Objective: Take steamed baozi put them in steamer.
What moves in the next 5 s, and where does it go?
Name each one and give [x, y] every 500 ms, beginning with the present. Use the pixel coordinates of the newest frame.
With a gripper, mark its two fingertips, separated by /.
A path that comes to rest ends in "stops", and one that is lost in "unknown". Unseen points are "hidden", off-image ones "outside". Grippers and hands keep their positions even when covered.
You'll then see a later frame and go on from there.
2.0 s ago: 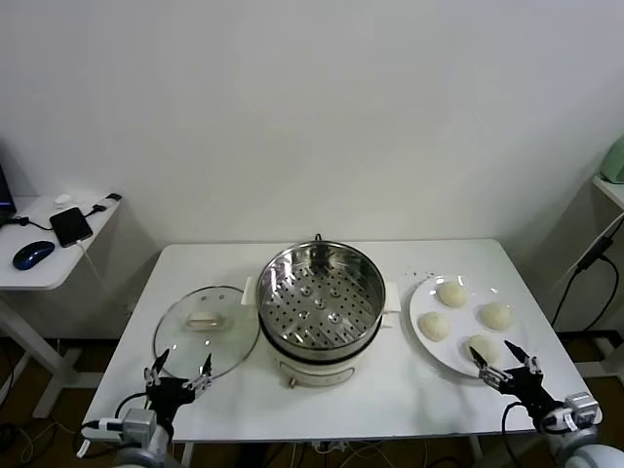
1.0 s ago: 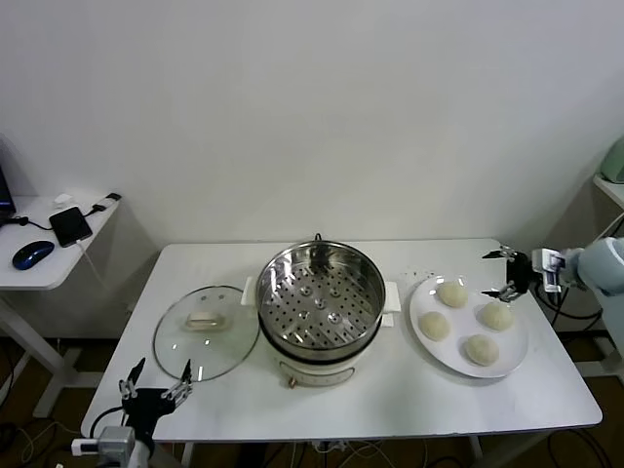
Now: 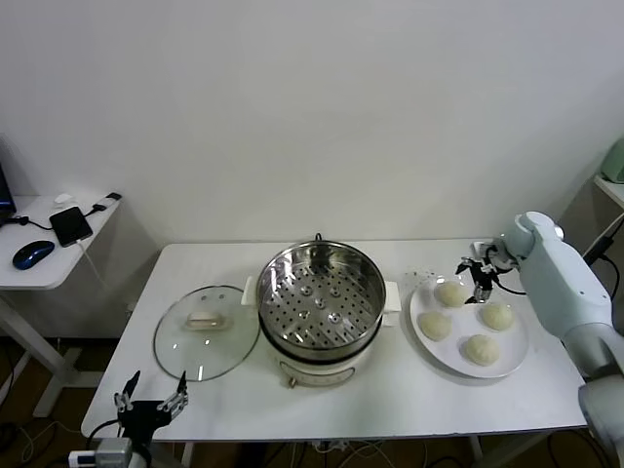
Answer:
white steamed baozi: [451, 293] [450, 293] [449, 293] [451, 290] [440, 239] [372, 232] [326, 236] [315, 256] [312, 268] stops
robot's right gripper: [458, 279]/[466, 308] [454, 281]/[461, 310] [452, 283]/[459, 310] [458, 277]/[462, 297] [419, 220]/[426, 240] [339, 217]/[355, 235] [316, 239]/[338, 249] [305, 262]/[327, 269] [302, 266]/[333, 277] [310, 253]/[344, 265] [348, 221]/[373, 249]

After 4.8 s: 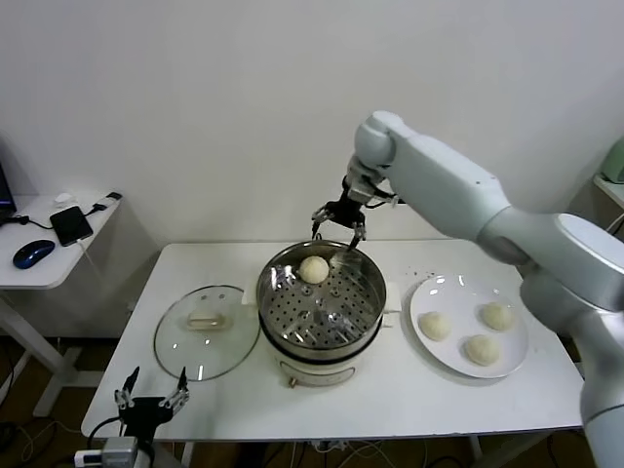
white steamed baozi: [434, 326] [434, 326] [434, 326] [434, 326] [434, 326] [434, 326] [434, 326] [437, 305] [405, 287] [346, 280] [294, 281]
robot's left gripper: [136, 367]/[181, 366] [139, 365]/[184, 365] [147, 367]/[191, 367] [146, 370]/[190, 370] [146, 371]/[190, 371] [146, 373]/[190, 373] [147, 372]/[191, 372] [151, 369]/[195, 369] [148, 357]/[192, 357] [146, 351]/[191, 351] [148, 345]/[193, 345]
robot's right gripper: [326, 233]/[359, 252] [391, 225]/[406, 257] [421, 267]/[431, 298] [432, 298]/[440, 329] [435, 311]/[444, 342] [435, 311]/[443, 342] [436, 318]/[442, 340] [443, 296]/[448, 316] [403, 244]/[409, 265] [332, 247]/[337, 268] [296, 277]/[298, 297]

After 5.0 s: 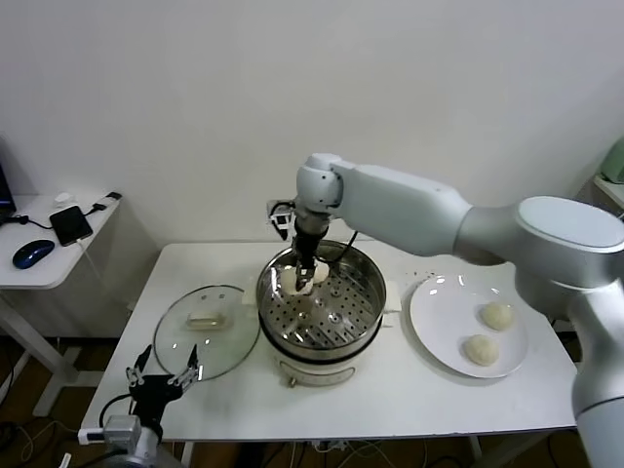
white steamed baozi: [294, 281] [288, 292] [283, 300] stops
white steamed baozi: [481, 349] [481, 349] [481, 349] [481, 349] [481, 349] [481, 349] [481, 349] [481, 349] [478, 339] [448, 279] [397, 278]
robot's left gripper: [148, 345]/[193, 345] [150, 344]/[194, 344] [148, 346]/[192, 345] [154, 353]/[197, 351] [158, 360]/[201, 357] [159, 364]/[202, 361] [158, 366]/[201, 363] [159, 367]/[202, 363] [161, 366]/[203, 362] [157, 356]/[200, 353] [154, 347]/[198, 344]
robot's right gripper: [296, 277]/[298, 297] [287, 288]/[290, 312] [300, 261]/[307, 294] [395, 249]/[409, 283] [456, 300]/[478, 332] [473, 325]/[494, 358] [473, 329]/[492, 362] [478, 336]/[494, 365] [477, 332]/[488, 353] [446, 267]/[457, 288] [360, 248]/[381, 264]

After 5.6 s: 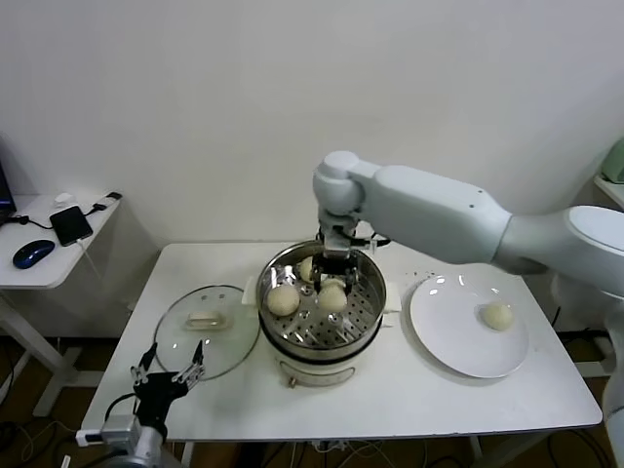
white steamed baozi: [332, 296] [316, 325] stops
white steamed baozi: [496, 315] [496, 315] [496, 315] [496, 315] [496, 315] [496, 315] [495, 315] [494, 315] [496, 315] [493, 301] [465, 271]
robot's left gripper: [154, 343]/[198, 341] [154, 344]/[197, 341] [154, 344]/[197, 341] [155, 346]/[199, 342] [160, 347]/[202, 343] [159, 355]/[201, 350] [161, 359]/[203, 354] [160, 360]/[202, 355] [160, 361]/[201, 356] [160, 361]/[202, 356] [159, 350]/[201, 347]
robot's right gripper: [321, 301]/[348, 302] [307, 328]/[333, 326] [300, 324]/[339, 323] [349, 259]/[380, 283] [445, 252]/[459, 284] [481, 271]/[493, 302] [493, 294]/[505, 324] [494, 301]/[506, 331] [495, 303]/[506, 333] [495, 304]/[502, 325] [470, 262]/[475, 283]

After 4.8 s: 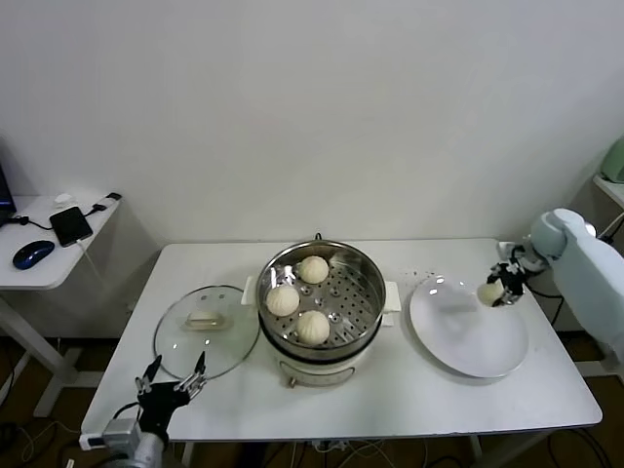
white steamed baozi: [491, 292] [423, 250] [355, 260] [346, 286] [351, 290] stops
robot's left gripper: [158, 356]/[201, 352] [155, 343]/[198, 341] [151, 340]/[194, 338] [153, 338]/[196, 336] [153, 338]/[196, 336] [147, 328]/[190, 323] [147, 314]/[191, 310] [139, 298]/[184, 300] [140, 295]/[170, 314] [182, 299]/[193, 322] [198, 300]/[205, 324]
robot's right gripper: [490, 285]/[496, 306] [414, 236]/[418, 258] [350, 258]/[353, 280] [350, 280]/[353, 301] [353, 276]/[357, 305] [340, 240]/[340, 274] [363, 170]/[342, 200] [435, 214]/[403, 223] [468, 255]/[434, 257] [474, 267]/[439, 268] [477, 275]/[443, 275]

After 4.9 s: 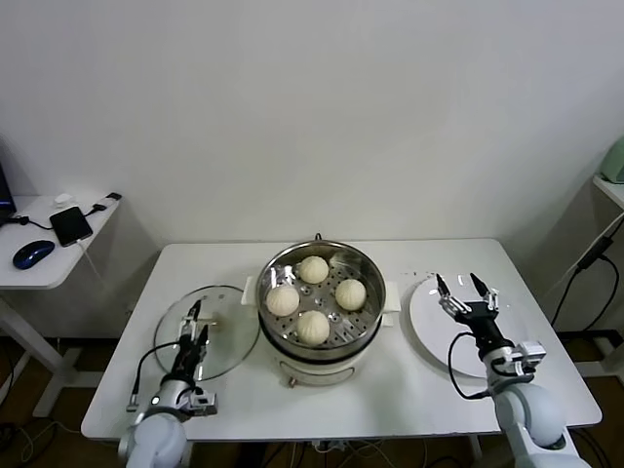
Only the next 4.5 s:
glass lid with white handle: [207, 332] [207, 332] [207, 332] [207, 331] [205, 331] [200, 331] [179, 320] [169, 300] [243, 281] [311, 277]
robot's left gripper: [196, 301]/[204, 325] [195, 297]/[202, 320] [192, 290]/[199, 314] [188, 287]/[196, 310] [192, 298]/[196, 309] [186, 303]/[187, 305] [155, 292]/[157, 294] [136, 269]/[138, 272] [204, 246]/[206, 249] [292, 236]/[294, 239]
robot's right gripper: [476, 275]/[442, 275] [476, 277]/[442, 277] [477, 281]/[442, 281] [476, 284]/[442, 284] [475, 286]/[441, 286] [474, 286]/[440, 287] [477, 284]/[443, 285] [485, 284]/[450, 284] [491, 288]/[456, 287] [489, 290]/[453, 289]

